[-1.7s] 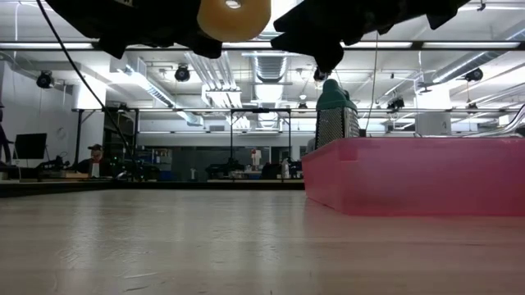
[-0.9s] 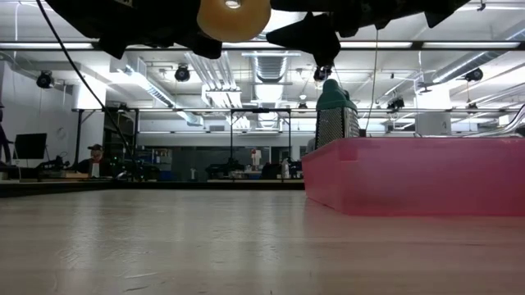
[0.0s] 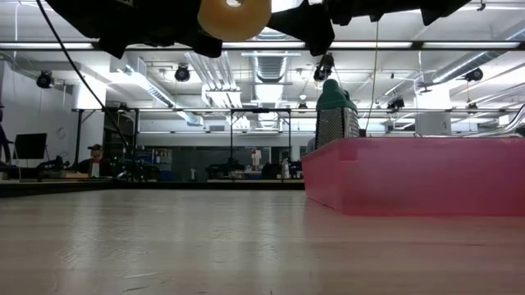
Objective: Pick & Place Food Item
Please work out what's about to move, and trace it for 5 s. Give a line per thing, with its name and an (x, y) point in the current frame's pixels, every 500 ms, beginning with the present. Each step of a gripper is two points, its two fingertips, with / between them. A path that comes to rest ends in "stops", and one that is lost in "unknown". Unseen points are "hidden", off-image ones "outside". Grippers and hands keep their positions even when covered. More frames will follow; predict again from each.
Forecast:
tan toy donut: (235, 5) (235, 3) (235, 3) (234, 7) (234, 9) (235, 10) (235, 12) (237, 14) (238, 16) stops
robot's left gripper: (208, 9)/(205, 7) (208, 10)/(204, 8) (209, 7)/(205, 6) (207, 11)/(204, 10) (207, 13)/(203, 11) (207, 13)/(203, 11) (207, 13)/(203, 11) (211, 17)/(208, 15) (219, 24)/(202, 15) (223, 27)/(195, 11) (223, 31)/(193, 14)
robot's right gripper: outside/(260, 22) outside/(214, 17) outside/(215, 22) outside/(220, 33) (213, 9)/(219, 30) (215, 14)/(217, 22) (215, 15)/(217, 22) (216, 16)/(218, 23) (217, 20)/(219, 27) stops

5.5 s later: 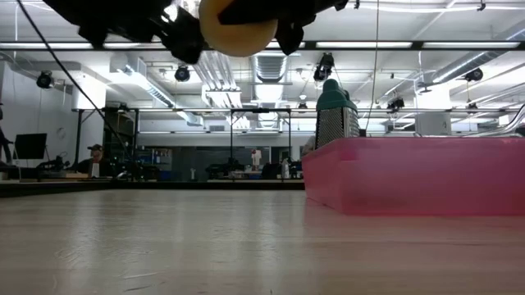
tan toy donut: (238, 19) (240, 21) (324, 30) (411, 49) (482, 93) (504, 131) (506, 143) (506, 146) (506, 149) hidden hidden
robot's left gripper: (202, 26)/(173, 5) outside (146, 11)/outside (146, 13)/outside (146, 13)/outside (145, 14)/outside (145, 14)/outside (145, 14)/outside (146, 13)/outside (146, 13)/outside outside
robot's right gripper: (220, 24)/(222, 30) (221, 26)/(223, 33) (293, 21)/(294, 27) (416, 67)/(421, 68) (473, 102)/(480, 102) (506, 155)/(515, 154) (498, 156)/(523, 154) (495, 156)/outside (479, 114)/(514, 119) (385, 25)/(402, 43) outside

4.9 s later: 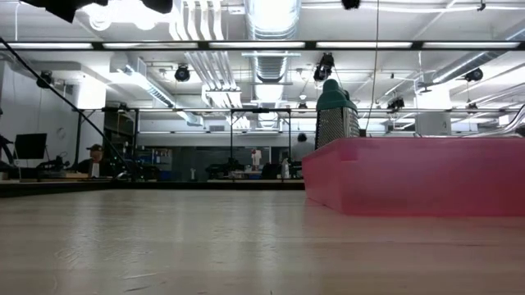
robot's left gripper: outside outside outside outside (188, 28)/(188, 27) (147, 42)/(147, 42) (151, 57)/(150, 57) (151, 59)/(151, 58) (152, 50)/(151, 50) (155, 40)/(155, 40) (146, 58)/(146, 58)
robot's right gripper: outside outside/(299, 9) outside/(298, 7) (286, 0)/(289, 11) (279, 40)/(279, 40) (330, 42)/(330, 42) (384, 78)/(384, 78) (407, 54)/(407, 54) (405, 77)/(405, 77) (413, 68)/(413, 68) (422, 64)/(422, 64)

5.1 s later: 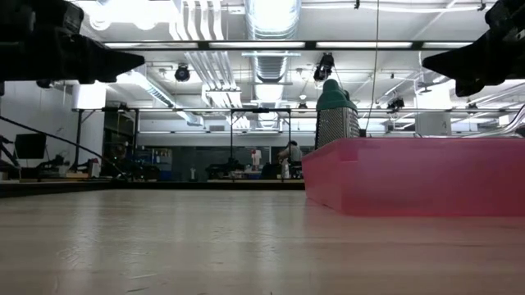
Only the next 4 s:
robot's left gripper: (144, 60)/(144, 60) (127, 73)/(126, 73) stops

